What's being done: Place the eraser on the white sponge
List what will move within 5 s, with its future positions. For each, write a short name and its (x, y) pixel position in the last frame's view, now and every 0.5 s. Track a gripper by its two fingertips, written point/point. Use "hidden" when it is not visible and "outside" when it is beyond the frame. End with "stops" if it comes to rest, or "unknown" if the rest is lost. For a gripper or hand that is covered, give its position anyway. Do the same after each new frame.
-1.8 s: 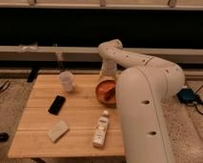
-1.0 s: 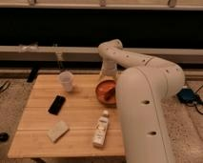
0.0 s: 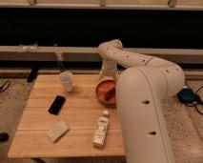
robot's right gripper: (99, 82)/(118, 84) (99, 82)/(118, 84) (99, 82)/(118, 84) (99, 82)/(118, 84) (99, 82)/(118, 84) (99, 82)/(118, 84) (99, 82)/(118, 84) (89, 88)/(108, 87) (75, 101)/(96, 97) (65, 107)/(85, 102) (53, 107)/(74, 102)

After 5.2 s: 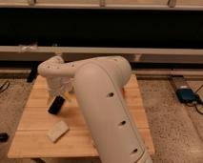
black eraser: (57, 105) (57, 105) (57, 105) (57, 105) (57, 105) (56, 105) (56, 106) (56, 104) (64, 108) (67, 116) (64, 122)
robot's right gripper: (49, 106)/(70, 102) (48, 105)/(69, 103) (47, 109)/(67, 107) (46, 112)/(66, 109) (46, 108)/(66, 106) (50, 106)/(63, 105) (57, 107)/(60, 106) (56, 104)/(60, 103) (63, 107)/(67, 106) (66, 115)/(69, 113) (63, 121)/(66, 119)

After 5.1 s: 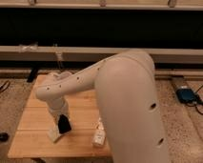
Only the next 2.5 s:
black eraser: (64, 123) (61, 128) (57, 132) (56, 128) (57, 123) (57, 122)
robot's right gripper: (62, 122)/(65, 119) (59, 127)/(62, 125) (53, 133)/(60, 127) (44, 132)/(64, 119) (46, 128)/(67, 116) (47, 130)/(67, 117)

